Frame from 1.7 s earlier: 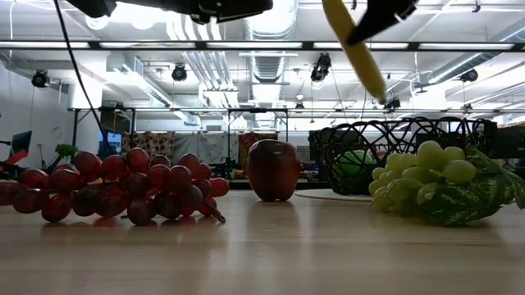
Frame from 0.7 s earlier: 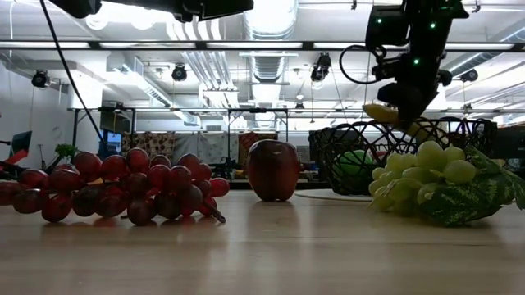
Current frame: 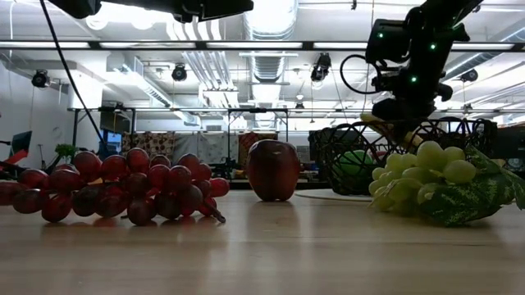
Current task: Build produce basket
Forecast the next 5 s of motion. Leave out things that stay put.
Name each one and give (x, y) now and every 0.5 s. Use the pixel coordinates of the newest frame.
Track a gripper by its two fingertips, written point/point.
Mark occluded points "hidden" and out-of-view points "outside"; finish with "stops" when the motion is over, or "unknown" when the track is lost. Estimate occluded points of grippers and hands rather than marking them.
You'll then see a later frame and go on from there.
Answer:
yellow banana: (399, 132) (398, 138) (397, 145) (395, 152) stops
red apple: (273, 170) (273, 170) (273, 170) (273, 170) (273, 170) (273, 170) (273, 170) (273, 170) (272, 170) (273, 160) (283, 106)
robot's left gripper: (243, 9)/(252, 7) (243, 9)/(252, 7) (243, 9)/(252, 7) (246, 14)/(254, 11) (257, 39)/(265, 32) (280, 84)/(288, 76) (283, 115)/(291, 109) (281, 127)/(289, 125) (279, 136)/(283, 135) (276, 138)/(276, 138) (284, 74)/(284, 74)
robot's right gripper: (396, 136)/(402, 133) (393, 138)/(401, 134) (391, 142)/(404, 135) (379, 110)/(391, 106) (385, 51)/(388, 57) (409, 24)/(402, 32) outside/(392, 5) (404, 1)/(392, 12) (407, 5)/(395, 15) (407, 9)/(395, 18) (410, 18)/(397, 26)

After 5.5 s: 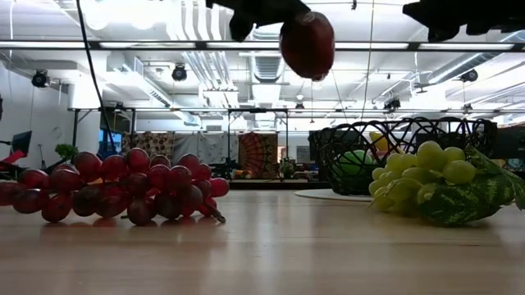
red apple: (308, 45) (330, 57) (344, 83) (357, 115) (356, 134) (357, 154) (358, 161) stops
robot's left gripper: (307, 15)/(307, 15) (331, 26)/(331, 26) (345, 55)/(345, 55) (359, 88)/(359, 88) (355, 105)/(355, 105) (353, 111)/(354, 110) (351, 111)/(357, 109) (363, 35)/(368, 31) (324, 18)/(326, 14) (296, 6)/(298, 2) (293, 3)/outside
robot's right gripper: outside/(407, 7) (402, 10)/(395, 15) outside/(411, 4) outside outside outside outside outside/(421, 5) (402, 19)/(399, 24) (373, 59)/(373, 59) (357, 103)/(357, 103)

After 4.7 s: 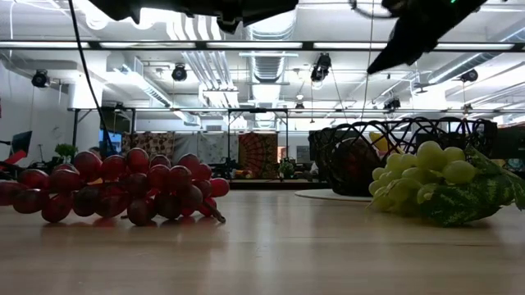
robot's right gripper: (366, 74)/(366, 74) (353, 116)/(353, 116) (348, 130)/(348, 130) (347, 133)/(347, 133) (354, 136)/(354, 136) (360, 138)/(360, 138) (359, 139)/(359, 139) (358, 126)/(358, 126) (364, 75)/(364, 75) (397, 39)/(397, 39) (426, 52)/(426, 52)

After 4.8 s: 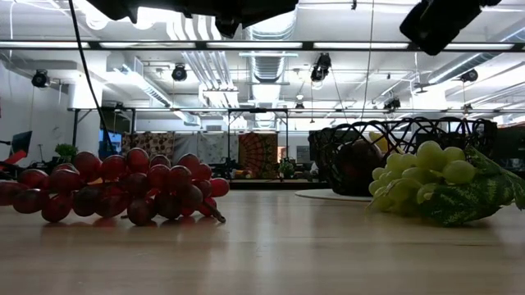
green grape bunch: (439, 184) (439, 184) (439, 184) (439, 184) (428, 181) (419, 141) (390, 83) (405, 87) (428, 126) (430, 144) (428, 150)
robot's left gripper: (293, 4)/outside (293, 5)/(295, 0) (293, 5)/(295, 0) (293, 5)/(295, 0) (293, 4)/outside outside outside outside stops
robot's right gripper: (418, 24)/(418, 24) (472, 77)/(472, 77) outside/(510, 143) outside/(491, 208) (494, 208)/(492, 207) (470, 133)/(470, 133) (396, 20)/(396, 20) (417, 76)/(417, 76) (432, 108)/(432, 108) (437, 128)/(437, 128) (423, 131)/(427, 131)

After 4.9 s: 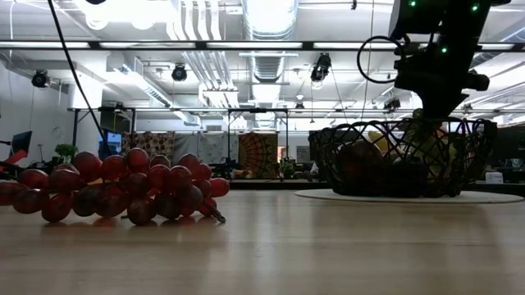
green grape bunch: (428, 149) (425, 153) (422, 157) stops
robot's left gripper: outside outside outside outside outside (244, 43)/(246, 36) (132, 140)/(130, 141) (97, 144)/(71, 150) (99, 163)/(67, 172) (93, 177)/(63, 186) (119, 167)/(99, 175)
robot's right gripper: (425, 130)/(426, 130) (416, 132)/(425, 129) (393, 118)/(404, 117) (378, 86)/(387, 88) (375, 43)/(377, 48) (394, 14)/(391, 20) (401, 25)/(397, 31) (400, 37)/(396, 41) (400, 37)/(396, 41) (400, 37)/(396, 41) (401, 45)/(397, 49)

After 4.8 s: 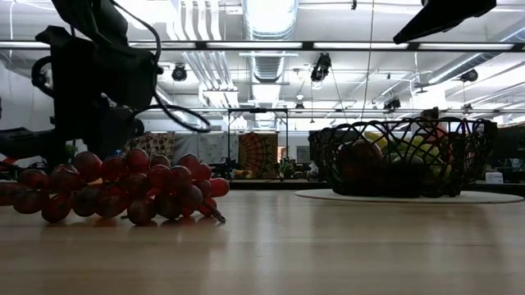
orange oblong fruit: hidden hidden hidden (308, 20) (335, 24) (355, 12) (358, 13) (357, 21) (353, 36) (413, 104) (439, 129)
robot's left gripper: (94, 177)/(71, 183) (192, 127)/(184, 137) (272, 30)/(274, 29) (302, 18)/(308, 10) (329, 19)/(338, 10) (344, 9)/outside (346, 12)/outside (332, 18)/(348, 1) (284, 10)/outside (278, 11)/outside (278, 11)/outside
robot's right gripper: (400, 38)/(396, 43) (397, 49)/(393, 53) (380, 21)/(374, 32) (367, 14)/(364, 30) (364, 17)/(361, 31) (361, 22)/(359, 35) (361, 24)/(359, 31) (363, 32)/(361, 39) (360, 51)/(362, 54) (426, 107)/(425, 106) (452, 129)/(453, 128)

